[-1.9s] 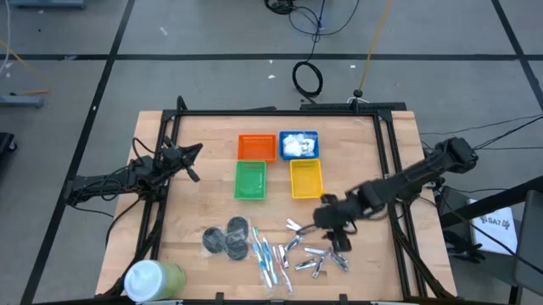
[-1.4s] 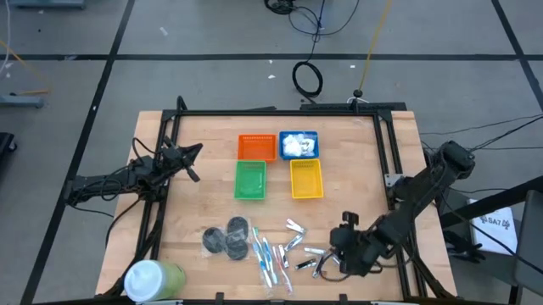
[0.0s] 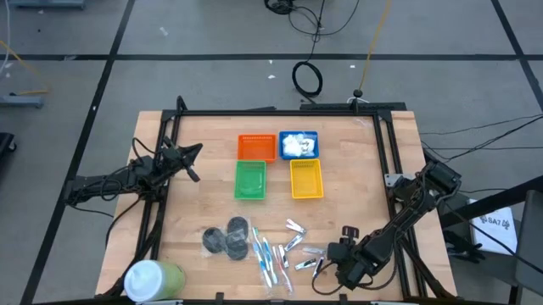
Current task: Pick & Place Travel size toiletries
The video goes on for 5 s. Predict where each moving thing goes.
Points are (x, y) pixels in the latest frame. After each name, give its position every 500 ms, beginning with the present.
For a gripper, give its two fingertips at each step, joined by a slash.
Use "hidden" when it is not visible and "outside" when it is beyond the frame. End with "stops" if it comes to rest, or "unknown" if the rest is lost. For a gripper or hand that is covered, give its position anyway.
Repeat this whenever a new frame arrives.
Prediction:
robot's right gripper: (335, 257)/(336, 247) (328, 252)/(329, 242) (330, 249)/(332, 240) (333, 248)/(335, 240) (333, 242)/(333, 240) (322, 231)/(323, 228) (307, 202)/(308, 199) (305, 177)/(307, 174) (307, 177)/(311, 172) (305, 216)/(305, 207) (322, 251)/(322, 240)

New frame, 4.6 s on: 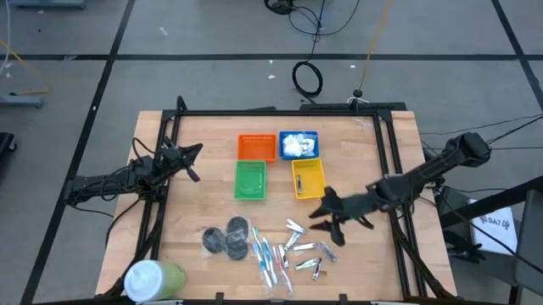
small toothpaste tube: (328, 252) (328, 252) (328, 252) (328, 252) hidden hidden (316, 246) (305, 233) (299, 192) (302, 178) (304, 178)
robot's right gripper: (309, 225)/(308, 216) (323, 254)/(323, 244) (326, 258)/(327, 249) (336, 233)/(338, 226) (335, 231)/(335, 228) (327, 232)/(327, 230) (316, 246)/(315, 243) (303, 237)/(302, 234) (295, 193)/(296, 191) (303, 173)/(305, 171) (303, 174)/(306, 169)

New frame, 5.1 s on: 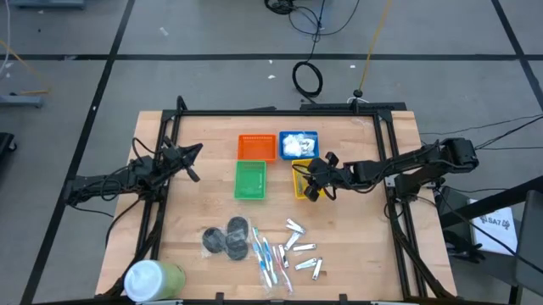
small toothpaste tube: (296, 226) (296, 226) (296, 226) (296, 225) (295, 224) (294, 223) (295, 219) (300, 203) (305, 187) (309, 178) (310, 179)
robot's right gripper: (303, 175)/(306, 169) (292, 198)/(294, 191) (299, 233)/(299, 224) (300, 233)/(301, 221) (300, 230)/(301, 225) (300, 230)/(300, 226) (301, 223)/(301, 219) (309, 196)/(310, 193) (317, 181)/(319, 178) (311, 185)/(313, 181) (300, 207)/(301, 197)

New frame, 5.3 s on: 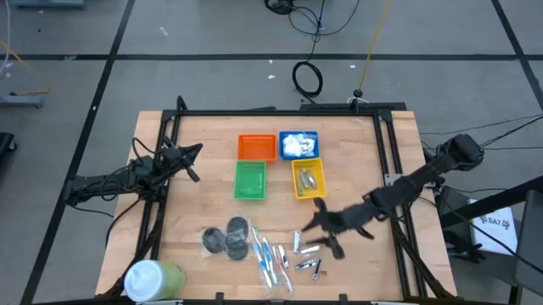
small toothpaste tube: (311, 249) (311, 249) (311, 249) (311, 249) (311, 249) (311, 249) (308, 244) (302, 218) (304, 192) (308, 181) (308, 183)
robot's right gripper: (304, 242)/(301, 231) (312, 256)/(309, 245) (315, 253)/(314, 243) (317, 250)/(316, 240) (317, 248)/(316, 244) (315, 249)/(315, 245) (315, 249)/(314, 246) (308, 230)/(307, 226) (310, 184)/(311, 181) (313, 180)/(315, 177) (312, 181)/(316, 176)

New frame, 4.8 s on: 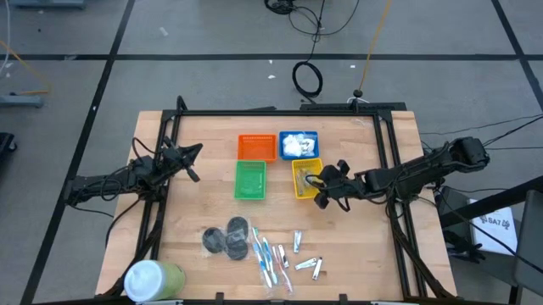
small toothpaste tube: (317, 268) (317, 268) (317, 268) (317, 268) (317, 268) (317, 268) (317, 268) (317, 267) (313, 260) (304, 234) (302, 208)
robot's right gripper: (312, 181)/(315, 176) (302, 200)/(303, 194) (315, 275)/(307, 258) (319, 286)/(312, 270) (329, 275)/(321, 262) (320, 277)/(311, 265) (320, 276)/(313, 266) (320, 267)/(319, 265) (315, 261)/(314, 259) (310, 244)/(309, 242) (302, 182)/(303, 180)

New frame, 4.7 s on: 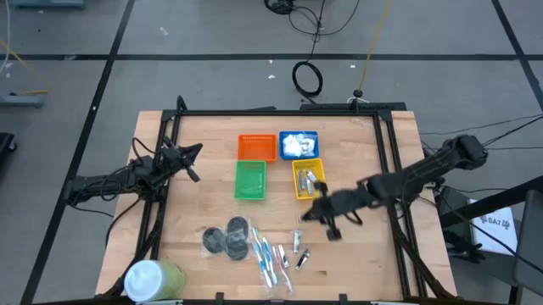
small toothpaste tube: (300, 219) (303, 200) (306, 182) (308, 175) stops
small toothpaste tube: (283, 256) (283, 256) (283, 256) (283, 256) (283, 253) (283, 248) (283, 243) hidden hidden hidden hidden
robot's right gripper: (305, 220)/(304, 217) (307, 175)/(307, 173) (307, 176)/(310, 171) (299, 210)/(297, 202) (299, 260)/(294, 247) (285, 269)/(279, 257) (286, 250)/(282, 239) (283, 236)/(280, 225) (281, 233)/(278, 223) (281, 234)/(279, 226) (281, 231)/(280, 229)

